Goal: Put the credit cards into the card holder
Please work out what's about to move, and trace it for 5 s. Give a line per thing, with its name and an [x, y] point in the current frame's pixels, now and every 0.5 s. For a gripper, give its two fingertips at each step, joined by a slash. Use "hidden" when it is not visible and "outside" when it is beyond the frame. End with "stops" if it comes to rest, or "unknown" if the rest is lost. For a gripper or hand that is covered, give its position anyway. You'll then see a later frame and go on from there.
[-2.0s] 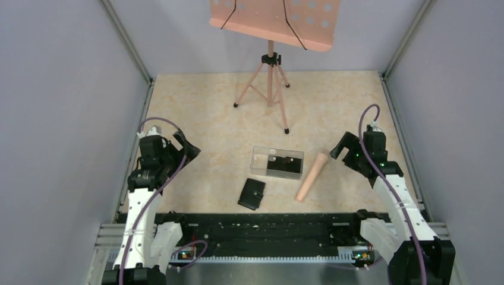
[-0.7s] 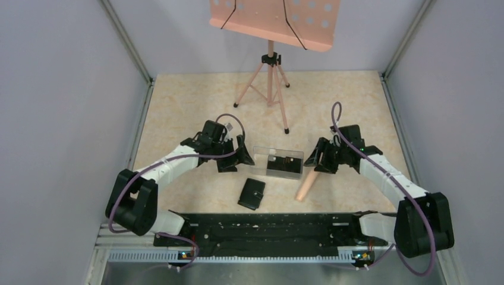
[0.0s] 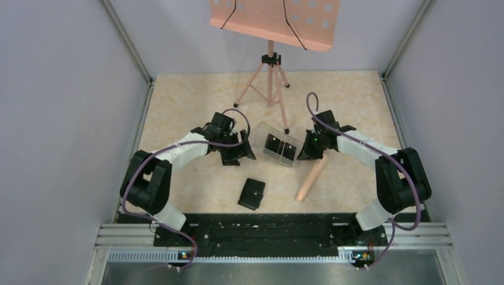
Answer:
black card holder wallet: [252, 194] [252, 194] [252, 194] [252, 194] [252, 194] [252, 194] [256, 192] [258, 191] [258, 191] [258, 188] [258, 177]
robot's left gripper: [240, 164]/[255, 158] [239, 158]/[255, 152] [236, 164]/[252, 158] [235, 177]/[251, 172] [233, 190]/[249, 184] [236, 198]/[250, 190] [243, 201]/[255, 192] [247, 201]/[259, 192] [247, 197]/[259, 189] [249, 196]/[257, 191] [239, 184]/[252, 177]
robot's right gripper: [298, 158]/[299, 158] [299, 146]/[300, 146] [294, 143]/[302, 144] [292, 147]/[302, 148] [290, 156]/[301, 158] [277, 176]/[287, 178] [266, 186]/[275, 189] [264, 185]/[273, 187] [264, 187]/[274, 188] [264, 190]/[266, 190] [264, 181]/[264, 181]

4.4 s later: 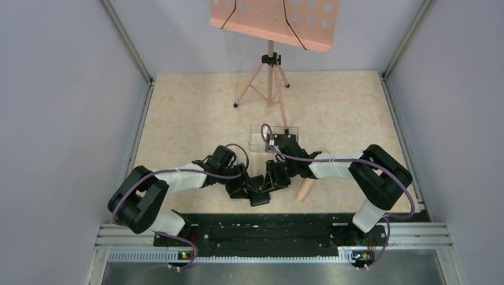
black card holder wallet: [258, 191] [258, 180] [257, 169] [257, 161] [256, 157] [254, 154] [251, 150] [250, 149] [249, 142] stops
robot's left gripper: [249, 196]/[257, 191] [241, 190]/[253, 183] [231, 168]/[247, 162] [243, 169]/[254, 166] [253, 166]/[258, 164] [253, 163]/[254, 163] [248, 157]/[249, 157] [248, 156]/[249, 155] [247, 152]/[247, 152] [246, 143]/[247, 142] [249, 145]/[250, 145]
robot's right gripper: [262, 190]/[266, 190] [264, 186]/[264, 186] [266, 168]/[266, 168] [264, 162]/[265, 162] [264, 157]/[265, 157] [264, 155]/[269, 156] [254, 139]/[271, 141] [253, 144]/[266, 145] [261, 147]/[268, 146] [263, 143]/[274, 142] [253, 137]/[263, 136]

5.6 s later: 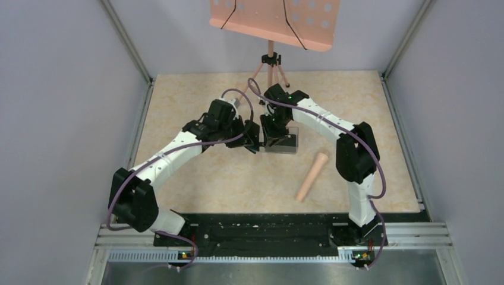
black card holder wallet: [251, 137] [248, 136] [250, 137] [250, 136] [250, 136] [249, 137] [259, 149] [258, 154] stops
robot's left gripper: [250, 143]/[251, 143] [246, 143]/[247, 143] [248, 144]/[249, 143] [249, 144]/[250, 144] [249, 143]/[250, 143] [241, 143]/[250, 140] [219, 130]/[240, 130] [233, 129]/[248, 145] [251, 130]/[259, 149] [256, 132]/[261, 149] [256, 145]/[257, 146]
robot's right gripper: [266, 146]/[269, 145] [271, 138]/[280, 139] [260, 136]/[267, 138] [261, 140]/[265, 142] [259, 140]/[259, 140] [260, 137]/[261, 137] [265, 135]/[265, 135] [262, 136]/[262, 136] stops

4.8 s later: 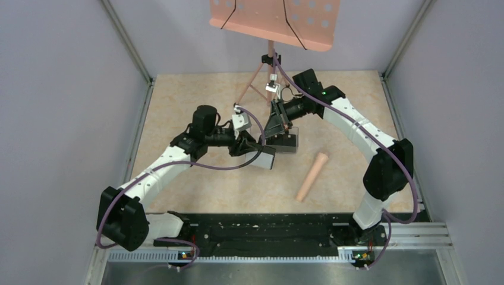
black card holder wallet: [261, 155] [259, 154] [261, 150] [264, 150] [266, 145] [268, 140] stops
robot's left gripper: [256, 142]/[258, 148] [256, 144]/[256, 144] [257, 143]/[257, 143] [259, 138]/[259, 138] [245, 115]/[257, 132] [229, 125]/[247, 126] [240, 145]/[254, 142] [239, 141]/[254, 137] [248, 140]/[259, 138] [249, 140]/[260, 138] [248, 136]/[258, 132]
robot's right gripper: [261, 138]/[261, 138] [265, 134]/[272, 133] [270, 139]/[275, 136] [266, 143]/[268, 142] [268, 138]/[268, 138] [274, 124]/[274, 124] [274, 121]/[274, 121] [273, 123]/[273, 123] [273, 125]/[273, 125] stops

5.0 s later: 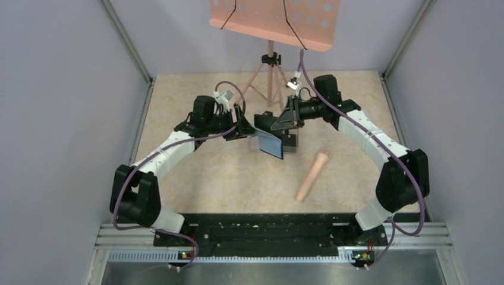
black card holder wallet: [269, 136] [267, 135] [264, 135] [262, 135] [262, 144] [262, 156] [263, 158] [271, 158] [290, 153] [303, 149] [302, 145]
robot's left gripper: [247, 135]/[257, 132] [252, 128]/[259, 124] [259, 127]/[262, 123] [261, 124]/[261, 124] [254, 134]/[254, 134] [266, 146]/[266, 146] [267, 148]/[267, 148] [265, 147]/[269, 146] [248, 134]/[260, 131] [244, 136]/[254, 134] [241, 144]/[241, 144]
robot's right gripper: [272, 128]/[272, 128] [270, 128]/[270, 128] [269, 123]/[269, 123] [269, 122]/[270, 124] [280, 125]/[287, 131] [272, 140]/[279, 142] [271, 149]/[272, 149] [270, 157]/[270, 157] [293, 147]/[293, 147] [305, 146]/[305, 146] [303, 141]/[303, 141]

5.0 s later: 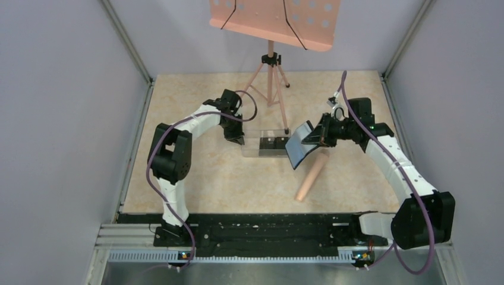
clear plastic box: [266, 143] [250, 150] [238, 155] stops
black credit cards: [274, 143] [258, 150] [246, 154] stops
black card holder wallet: [302, 145] [297, 142] [292, 141] [289, 148] [292, 152] [287, 154] stops
pink microphone-shaped stick: [313, 176] [313, 176] [313, 176] [314, 176] [319, 180] [329, 186] [337, 194] [343, 203] [345, 212] [346, 217] [346, 217]
robot's left gripper: [242, 143]/[242, 143] [215, 158]/[215, 158] [201, 153]/[217, 150] [206, 150]/[221, 146] [210, 144]/[225, 141] [226, 143]/[241, 139] [233, 147]/[247, 142] [235, 149]/[249, 144] stops
robot's right gripper: [303, 141]/[303, 141] [300, 138]/[300, 138] [291, 136]/[291, 136] [294, 146]/[294, 147] [297, 143]/[310, 148] [294, 140]/[301, 141] [293, 141]/[300, 142] [288, 150]/[288, 150] [293, 157]/[293, 157] [293, 140]/[297, 142] [291, 132]/[294, 133]

